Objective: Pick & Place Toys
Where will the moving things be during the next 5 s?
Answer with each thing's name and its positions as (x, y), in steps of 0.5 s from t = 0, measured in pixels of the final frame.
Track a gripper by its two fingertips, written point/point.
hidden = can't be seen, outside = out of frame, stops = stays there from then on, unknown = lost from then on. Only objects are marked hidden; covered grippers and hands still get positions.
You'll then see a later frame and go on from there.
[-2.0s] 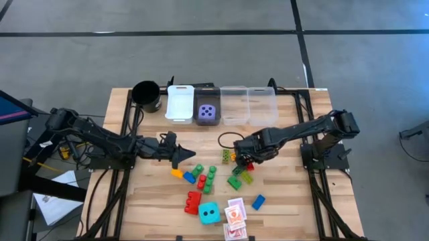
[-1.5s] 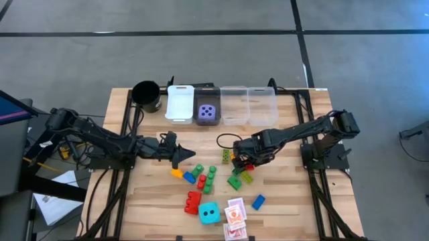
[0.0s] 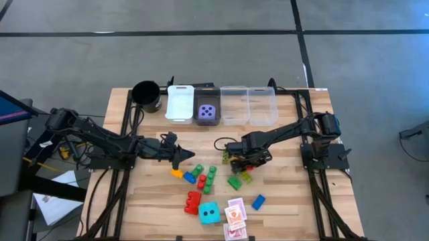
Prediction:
red wedge block: (250, 166) (250, 166) hidden hidden hidden (237, 114) stops
robot's left gripper: (195, 154)/(195, 154) (195, 154)/(195, 154) (195, 155)/(195, 155) (195, 158)/(195, 158) (196, 145)/(196, 145) (196, 139)/(196, 139) (197, 141)/(197, 141) (197, 146)/(197, 146) (196, 153)/(196, 153) (194, 173)/(193, 174) (187, 166)/(185, 171)
robot's right gripper: (245, 171)/(255, 167) (249, 169)/(254, 167) (246, 147)/(252, 144) (233, 101)/(239, 100) (236, 89)/(242, 87) (234, 89)/(244, 86) (219, 106)/(227, 100) (227, 150)/(236, 144) (224, 170)/(232, 161) (222, 169)/(228, 159) (220, 174)/(227, 165)

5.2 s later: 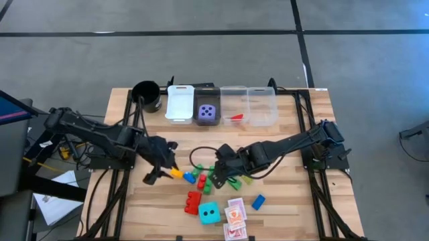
yellow rounded block: (177, 173) hidden hidden hidden hidden hidden hidden (173, 106) (182, 101) (185, 102) (186, 103)
robot's left gripper: (177, 171)/(173, 179) (180, 166)/(172, 180) (181, 171)/(173, 184) (179, 172)/(172, 184) (175, 169)/(170, 181) (174, 170)/(172, 175) (178, 141)/(178, 147) (168, 102)/(172, 105) (173, 94)/(181, 100) (192, 129)/(192, 137) (193, 152)/(189, 163)

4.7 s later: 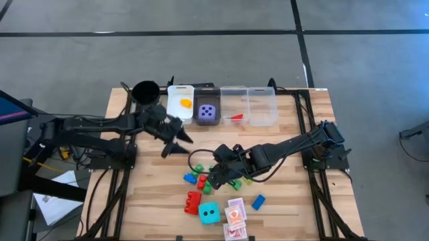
robot's left gripper: (193, 144)/(190, 154) (194, 151)/(190, 162) (193, 151)/(190, 162) (194, 151)/(191, 162) (194, 151)/(191, 162) (194, 151)/(191, 162) (195, 149)/(192, 160) (195, 149)/(192, 160) (195, 155)/(193, 164) (196, 166)/(195, 167) (196, 167)/(196, 167)
robot's right gripper: (210, 169)/(218, 161) (222, 189)/(233, 186) (227, 223)/(238, 222) (213, 224)/(224, 221) (217, 221)/(232, 216) (218, 217)/(233, 209) (219, 218)/(234, 210) (220, 220)/(235, 211) (220, 219)/(235, 211) (221, 217)/(236, 209) (219, 210)/(235, 204)

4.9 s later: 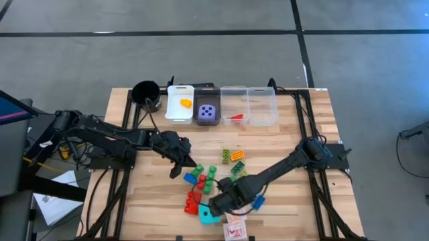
large turquoise die: (209, 213) (204, 216) (200, 216) (200, 216) (197, 216) (190, 218) stops
large red brick: (193, 203) (191, 203) (188, 202) (188, 202) (187, 201) (184, 199) stops
robot's right gripper: (220, 209)/(235, 202) (212, 211)/(227, 205) (202, 207)/(216, 199) (219, 214)/(235, 209) (212, 212)/(228, 206) (203, 209)/(218, 203) (221, 220)/(238, 215) (224, 220)/(241, 216) (225, 220)/(242, 214) (227, 218)/(243, 211) (226, 221)/(242, 214)

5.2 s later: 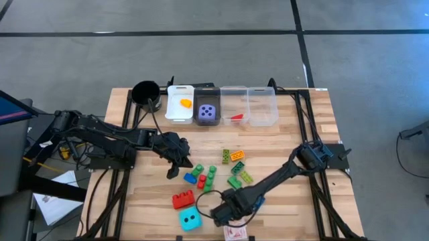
orange and white card box: (235, 216) (233, 212) hidden hidden hidden (261, 100) (261, 102) (261, 105) (260, 106) hidden (260, 106)
robot's left gripper: (192, 168)/(192, 168) (192, 168)/(192, 168) (192, 168)/(192, 168) (191, 171)/(191, 171) (194, 163)/(194, 163) (198, 151)/(198, 151) (198, 149)/(198, 149) (198, 149)/(198, 149) (198, 149)/(198, 149) (198, 149)/(198, 149) (197, 157)/(197, 157)
robot's right gripper: (227, 219)/(239, 214) (223, 215)/(235, 210) (223, 179)/(237, 175) (220, 128)/(233, 124) (241, 75)/(256, 70) (261, 80)/(275, 77) (254, 99)/(266, 97) (254, 101)/(268, 99) (252, 105)/(264, 102) (240, 121)/(252, 116) (233, 148)/(246, 144)

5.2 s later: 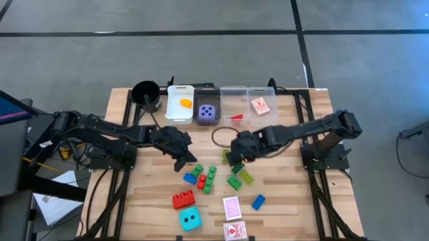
robot's left gripper: (196, 162)/(196, 162) (196, 167)/(196, 167) (196, 170)/(196, 170) (198, 167)/(198, 167) (193, 177)/(193, 177) stops
robot's right gripper: (233, 162)/(246, 158) (232, 188)/(245, 183) (228, 206)/(240, 201) (226, 222)/(238, 215) (225, 198)/(238, 190) (227, 190)/(238, 180) (230, 194)/(240, 184) (225, 191)/(234, 182) (223, 189)/(232, 180) stops

